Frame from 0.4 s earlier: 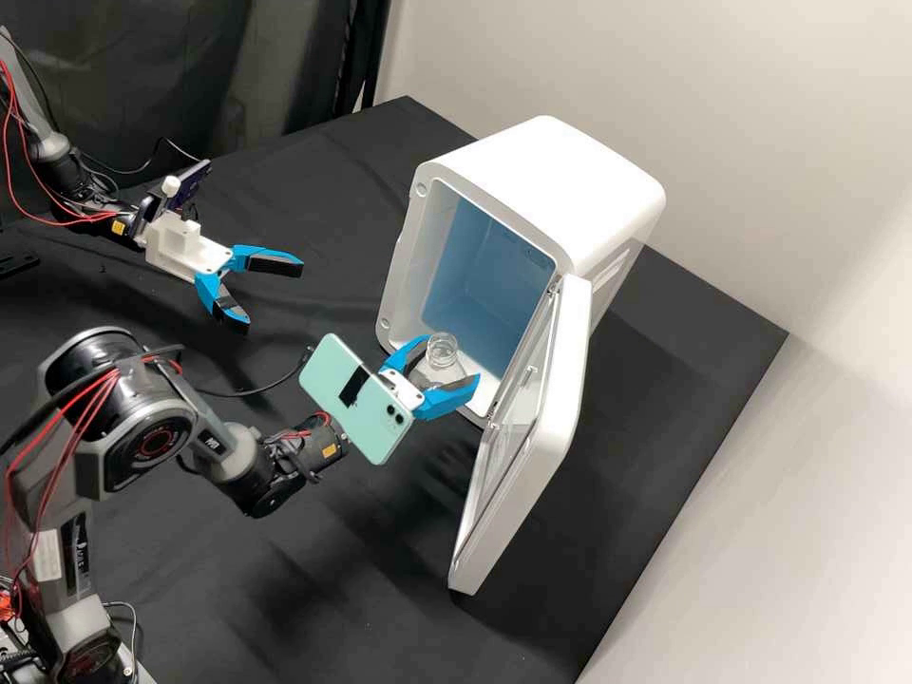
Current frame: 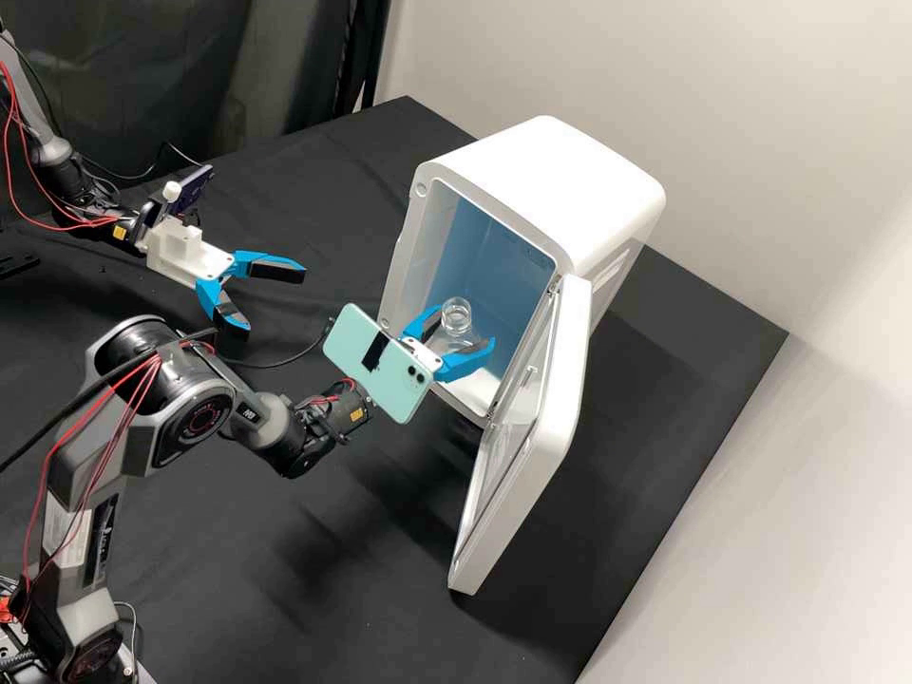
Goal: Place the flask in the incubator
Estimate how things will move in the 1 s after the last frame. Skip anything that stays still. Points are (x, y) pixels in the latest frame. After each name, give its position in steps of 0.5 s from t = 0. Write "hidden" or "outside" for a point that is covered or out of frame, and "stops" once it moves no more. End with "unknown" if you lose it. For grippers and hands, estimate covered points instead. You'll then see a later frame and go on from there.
clear glass flask: (452, 338) (460, 331) (473, 331)
robot's right gripper: (464, 360) (472, 357) (497, 347)

